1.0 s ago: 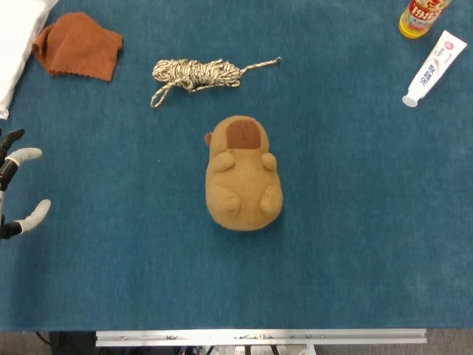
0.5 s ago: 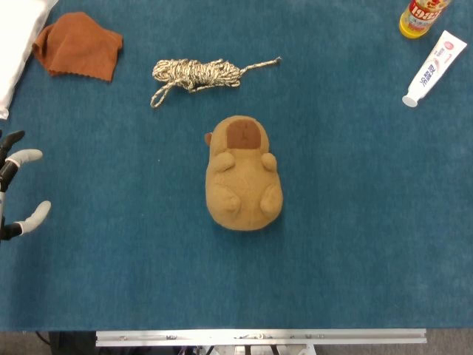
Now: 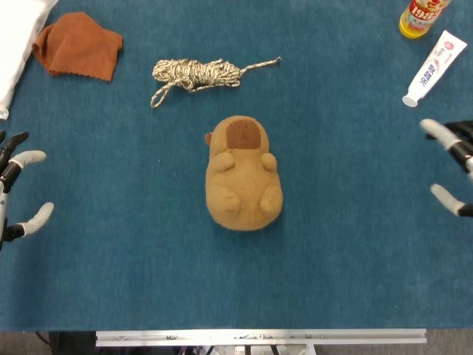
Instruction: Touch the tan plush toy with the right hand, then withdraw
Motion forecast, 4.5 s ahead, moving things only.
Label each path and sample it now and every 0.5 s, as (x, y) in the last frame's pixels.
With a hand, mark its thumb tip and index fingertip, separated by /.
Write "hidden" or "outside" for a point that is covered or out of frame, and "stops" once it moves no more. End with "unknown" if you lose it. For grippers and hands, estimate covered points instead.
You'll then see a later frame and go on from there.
left robot hand: (50, 205)/(44, 156) (43, 208)/(34, 159) (39, 208)/(30, 159) (36, 209)/(27, 160) (33, 210)/(23, 162) (32, 211)/(21, 162) (32, 211)/(21, 162) (30, 210)/(20, 162) (27, 211)/(16, 163) (27, 207)/(17, 159)
right robot hand: (434, 188)/(423, 124) (363, 176)/(327, 152) (317, 189)/(292, 172) (289, 194)/(267, 180) (278, 199)/(257, 186) (275, 201)/(254, 188) (273, 197)/(252, 184) (272, 197)/(251, 185) (274, 198)/(253, 185) (296, 178)/(275, 160)

